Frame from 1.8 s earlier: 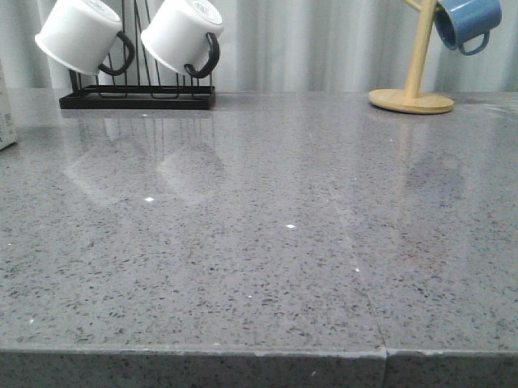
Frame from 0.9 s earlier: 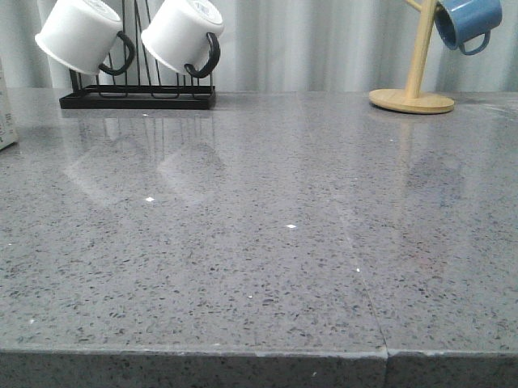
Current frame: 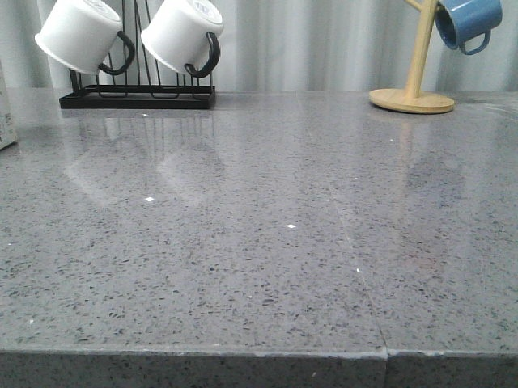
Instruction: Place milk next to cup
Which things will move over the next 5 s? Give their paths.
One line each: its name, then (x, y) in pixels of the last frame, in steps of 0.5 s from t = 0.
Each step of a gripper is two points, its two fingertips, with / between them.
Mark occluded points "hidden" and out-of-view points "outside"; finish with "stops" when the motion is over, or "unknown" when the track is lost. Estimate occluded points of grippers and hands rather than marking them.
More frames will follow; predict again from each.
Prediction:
white HOME mug: hidden hidden hidden hidden hidden hidden (478, 57) (436, 78) (381, 109) (378, 114) (378, 114)
robot's right gripper: outside outside outside outside outside outside outside (444, 81)/(448, 81) (411, 106)/(414, 105) (409, 111)/(420, 110) (459, 93)/(472, 91)

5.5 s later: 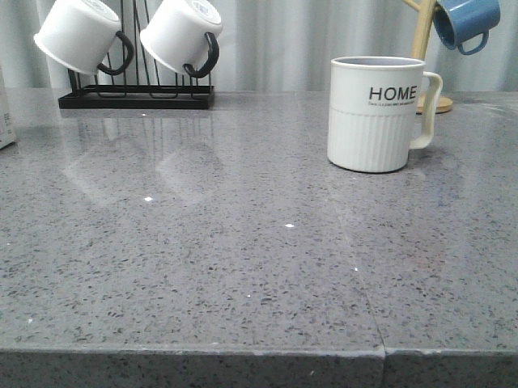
blue and white milk carton: (3, 105) (3, 105) (3, 105) (3, 105) (3, 105) (3, 105) (49, 86) (163, 39) (266, 68) (287, 77) (289, 77)
robot's left gripper: outside outside outside outside outside outside outside outside outside (276, 15)/(328, 7) (263, 7)/outside

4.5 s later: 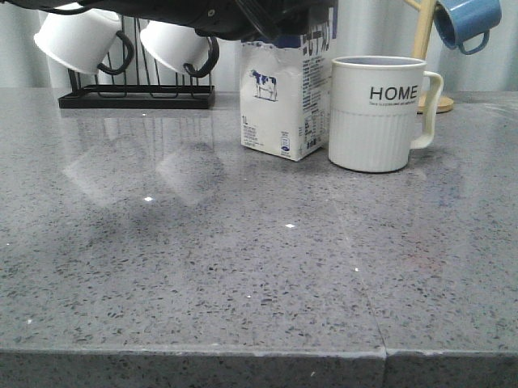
robot's left gripper: (276, 15)/(328, 7) (263, 7)/outside outside outside outside outside outside outside outside stops

